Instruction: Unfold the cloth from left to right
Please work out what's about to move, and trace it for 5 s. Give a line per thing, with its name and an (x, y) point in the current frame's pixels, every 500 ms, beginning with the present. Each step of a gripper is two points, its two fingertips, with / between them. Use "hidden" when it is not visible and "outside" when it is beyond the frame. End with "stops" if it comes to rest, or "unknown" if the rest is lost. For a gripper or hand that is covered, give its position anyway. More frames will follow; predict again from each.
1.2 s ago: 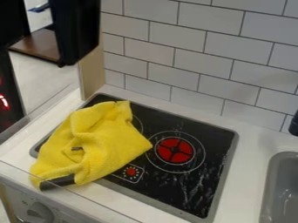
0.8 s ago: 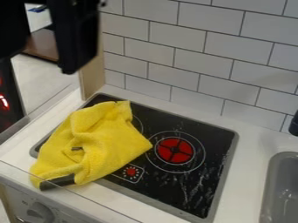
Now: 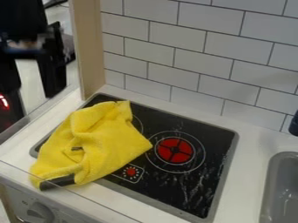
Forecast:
yellow cloth: (90, 144) (90, 144) (90, 144) (90, 144) (91, 143) (91, 143) (98, 142) (109, 145) (116, 155) (119, 161) (122, 162)
black robot gripper: (8, 94)/(53, 96) (38, 115)/(74, 113) (47, 120)/(80, 116) (60, 127)/(80, 125) (66, 130)/(76, 128) (70, 119)/(77, 118) (118, 114)/(126, 113) (175, 121)/(183, 121) (193, 161)/(202, 162) (200, 192)/(212, 196) (188, 184)/(218, 193)

